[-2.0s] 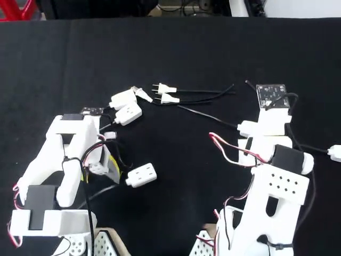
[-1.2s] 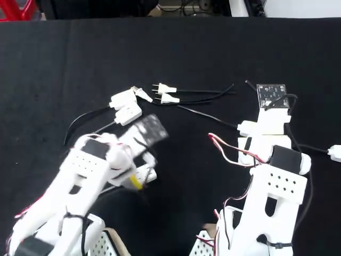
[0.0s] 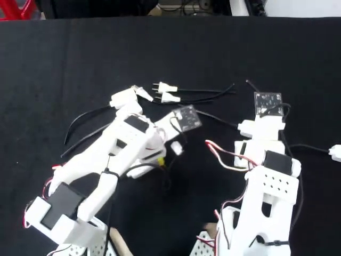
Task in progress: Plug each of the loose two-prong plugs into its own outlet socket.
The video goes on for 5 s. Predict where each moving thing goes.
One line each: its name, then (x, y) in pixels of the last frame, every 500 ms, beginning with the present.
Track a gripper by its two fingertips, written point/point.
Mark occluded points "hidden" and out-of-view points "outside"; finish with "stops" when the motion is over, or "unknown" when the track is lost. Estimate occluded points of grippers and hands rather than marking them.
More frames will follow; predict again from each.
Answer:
white outlet socket with black cord: (143, 167) (142, 167) (145, 162) (148, 161) (157, 158) (164, 156) stops
left gripper: (160, 169)/(141, 154) (154, 173)/(136, 156) (145, 174)/(134, 159) (154, 169)/(142, 154) (165, 165)/(153, 151) (172, 169)/(152, 149) (146, 151)/(118, 134) (113, 143)/(80, 136) (103, 155)/(74, 148) (102, 159)/(75, 151) (102, 159)/(76, 151)
right gripper: (250, 143)/(266, 141) (253, 145)/(269, 143) (259, 149)/(275, 149) (263, 149)/(279, 150) (264, 150)/(280, 152) (265, 152)/(281, 153) (245, 128)/(263, 128) (207, 92)/(224, 98) (194, 84)/(208, 94) (188, 84)/(198, 95) (187, 86)/(194, 94)

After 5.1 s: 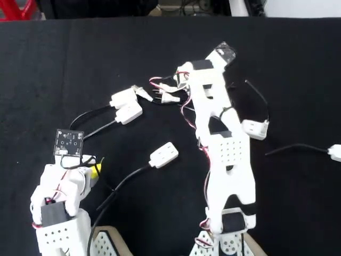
white two-prong plug with black cord: (166, 89) (179, 95) (192, 108) (197, 130) (203, 153) stops
white two-prong plug with black cord: (168, 98) (176, 110) (181, 114) stops
white outlet socket with black cord: (253, 130) (254, 131) (254, 131) (254, 131) (254, 131) (253, 132) (253, 133) (253, 137) (253, 141) stops
right gripper: (188, 86)/(194, 94) (199, 83)/(204, 87) (206, 87)/(211, 90) (205, 103)/(211, 105) (205, 118)/(210, 119) (202, 130)/(211, 130) (200, 141)/(211, 141) (198, 147)/(210, 147) (197, 151)/(207, 151) stops

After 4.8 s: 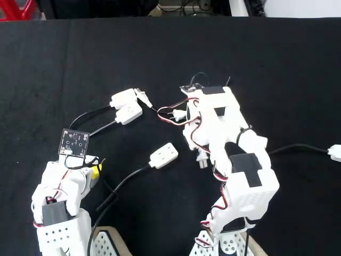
white two-prong plug with black cord: (202, 156) (203, 152) (204, 148) (184, 150) (157, 153) (139, 155) (151, 150) (164, 145) (173, 141) (170, 142) hidden
left gripper: (104, 160)/(79, 151) (104, 160)/(79, 151) (104, 160)/(79, 151) (115, 150)/(87, 145) (128, 138)/(96, 137) (137, 129)/(102, 131) (128, 135)/(92, 135) (119, 141)/(83, 139) (111, 146)/(76, 142) stops
right gripper: (198, 153)/(207, 152) (199, 149)/(208, 149) (200, 146)/(209, 145) (179, 151)/(187, 149) (153, 159)/(161, 154) (135, 163)/(142, 157) (147, 157)/(155, 152) (160, 151)/(168, 147) (169, 146)/(177, 143) (166, 149)/(174, 145) (170, 154)/(178, 150)

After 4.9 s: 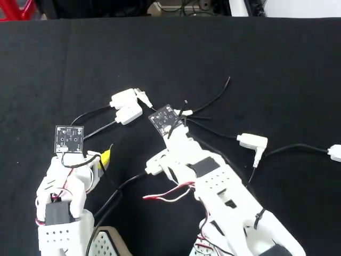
white outlet socket with black cord: (160, 162) (188, 153) (228, 155) (259, 157) (259, 157) stops
white two-prong plug with black cord: (181, 114) (181, 114) (181, 114) (181, 114) (181, 114) (181, 114) hidden hidden hidden hidden (137, 131)
white outlet socket with black cord: (253, 141) (253, 141) (258, 141) (263, 140) stops
white two-prong plug with black cord: (258, 156) (258, 156) hidden hidden hidden (276, 156) stops
left gripper: (111, 146)/(76, 142) (111, 146)/(76, 142) (111, 146)/(76, 142) (111, 146)/(76, 142) (111, 146)/(76, 142) (110, 151)/(81, 144) (111, 156)/(86, 147) (111, 157)/(87, 148) (116, 155)/(89, 146) (124, 151)/(93, 143) (133, 151)/(99, 141)
right gripper: (164, 155)/(172, 151) (198, 149)/(206, 146) (235, 150)/(244, 149) (263, 149)/(274, 150) (245, 133)/(265, 134) (201, 112)/(219, 118) (181, 108)/(195, 119) (178, 110)/(187, 119) (166, 117)/(173, 123) (147, 127)/(156, 129) (132, 137)/(141, 134)

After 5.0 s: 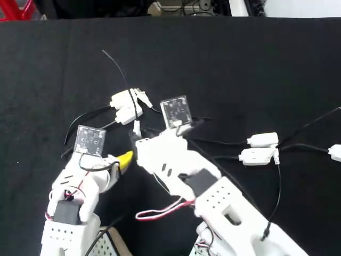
white two-prong plug with black cord: (137, 131) (133, 137) (132, 142) (145, 139) hidden hidden hidden hidden hidden hidden hidden
left gripper: (133, 151)/(99, 141) (130, 148)/(100, 139) (129, 139)/(97, 137) (127, 133)/(92, 134) (125, 135)/(89, 134) (125, 139)/(89, 135) (125, 135)/(90, 130) (127, 135)/(96, 129) (128, 135)/(99, 129) (126, 131)/(96, 126) (126, 128)/(99, 120)
right gripper: (132, 137)/(141, 134) (127, 138)/(136, 141) (126, 143)/(134, 142) (138, 141)/(147, 136) (171, 125)/(180, 123) (185, 116)/(194, 115) (192, 110)/(201, 109) (198, 106)/(207, 106) stops

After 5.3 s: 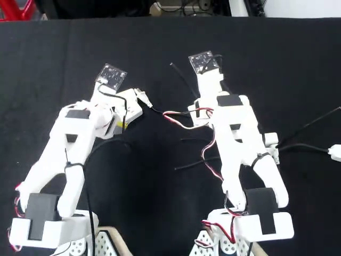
white outlet socket with black cord: (128, 114) (128, 114) (132, 115) (128, 110) hidden (129, 134) (125, 137) hidden (125, 136) stops
left gripper: (127, 127)/(105, 115) (141, 125)/(117, 109) (136, 125)/(120, 109) (126, 124)/(116, 110) (122, 134)/(111, 120) (129, 157)/(114, 138) (145, 169)/(114, 137) (146, 156)/(114, 133) (138, 151)/(112, 134) (130, 147)/(111, 134) (137, 141)/(108, 132)

